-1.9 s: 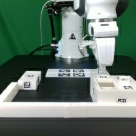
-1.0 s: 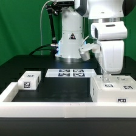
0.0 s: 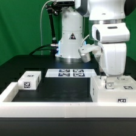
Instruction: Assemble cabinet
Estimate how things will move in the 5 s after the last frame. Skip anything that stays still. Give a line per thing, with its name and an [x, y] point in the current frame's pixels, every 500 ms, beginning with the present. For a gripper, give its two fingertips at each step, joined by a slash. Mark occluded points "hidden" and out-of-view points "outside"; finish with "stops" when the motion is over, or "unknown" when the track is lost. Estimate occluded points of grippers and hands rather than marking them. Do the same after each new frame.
gripper: [108, 87]/[104, 80] [109, 89]/[103, 79] [109, 88]/[102, 78] [100, 70]/[100, 64] [92, 70]/[107, 66] [92, 70]/[117, 68] [95, 74]/[121, 74] [97, 80]/[123, 80] [97, 82]/[122, 82] [97, 87]/[122, 87] [96, 88]/[121, 88]

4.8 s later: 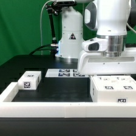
white cabinet door with handle: [106, 83] [106, 83] [106, 83] [106, 83] [106, 83] [107, 80] [107, 77] [108, 76] [108, 75] [109, 75] [109, 74]
white cabinet door with handle: [125, 83] [125, 83] [125, 83] [124, 83] [124, 83] [125, 80] [126, 77] [126, 76] [127, 75] [127, 74] [128, 74]
white cabinet body: [115, 89] [115, 89] [115, 89] [114, 89] [114, 88] [115, 86] [115, 83] [115, 82] [115, 80] [116, 78] [116, 77]
gripper: [96, 88]/[121, 88] [96, 89]/[121, 88] [96, 89]/[121, 88] [104, 89]/[113, 89] [105, 89]/[111, 89] [105, 81]/[112, 81] [106, 76]/[112, 76] [107, 68]/[113, 68] [108, 66]/[113, 66] [109, 58]/[113, 58] [110, 57]/[113, 57]

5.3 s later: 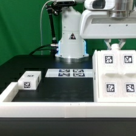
white cabinet door with handle: [110, 74] [111, 81] [112, 85] stops
white cabinet door with handle: [129, 74] [131, 81] [132, 85] stops
white cabinet body: [117, 76] [119, 79] [120, 81] stops
gripper: [112, 54]/[114, 54] [112, 53]/[113, 53] [113, 50]/[113, 50] [104, 50]/[122, 50] [99, 52]/[127, 51] [96, 56]/[122, 56] [68, 61]/[95, 61] [52, 61]/[78, 62] [23, 66]/[49, 66] [11, 69]/[35, 70] [13, 72]/[37, 73]

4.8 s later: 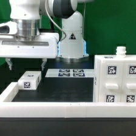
white rectangular cabinet top: [30, 80] [30, 80] [31, 80] [34, 75] [40, 66] [54, 56] [68, 48] [88, 40] [112, 37] [111, 41] [121, 42]
gripper: [13, 70]/[37, 70] [15, 76]/[38, 77] [21, 79]/[38, 79] [21, 79]/[38, 79] [30, 65]/[47, 64] [54, 47]/[73, 47] [55, 49]/[74, 48] [74, 38]/[95, 38] [102, 34]/[125, 35] [98, 38]/[120, 38] [107, 39]/[131, 40]

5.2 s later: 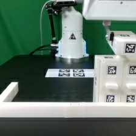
white rectangular cabinet top: [125, 43] [122, 43] [124, 40] [125, 41] [124, 42] [124, 42] [122, 42] [122, 42] [123, 42] [121, 43] [120, 45]
gripper: [112, 41]/outside [110, 41]/[135, 42] [111, 37]/[135, 38] [114, 39]/outside [110, 40]/[134, 39] [113, 39]/outside [108, 39]/[132, 39] [109, 40]/[133, 39] [112, 40]/outside [109, 40]/[133, 39] [108, 42]/[131, 42]

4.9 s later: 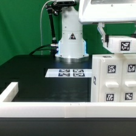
white cabinet door with handle: [111, 83] [112, 85] [112, 84] [112, 84] [113, 84] [112, 85] [111, 86] [110, 85] [109, 84] stops
white cabinet door with handle: [130, 82] [131, 84] [131, 84] [131, 84] [132, 84] [132, 85] [133, 86] [133, 85] [133, 84] stops
gripper: [108, 42]/[131, 41] [109, 44]/[132, 44] [109, 44]/[133, 44] [109, 44]/[133, 43] [109, 45]/[131, 42] [112, 45]/[127, 40] [113, 46]/[130, 38] [114, 38]/[133, 27] [114, 33]/[134, 20] [108, 32]/outside [109, 30]/outside

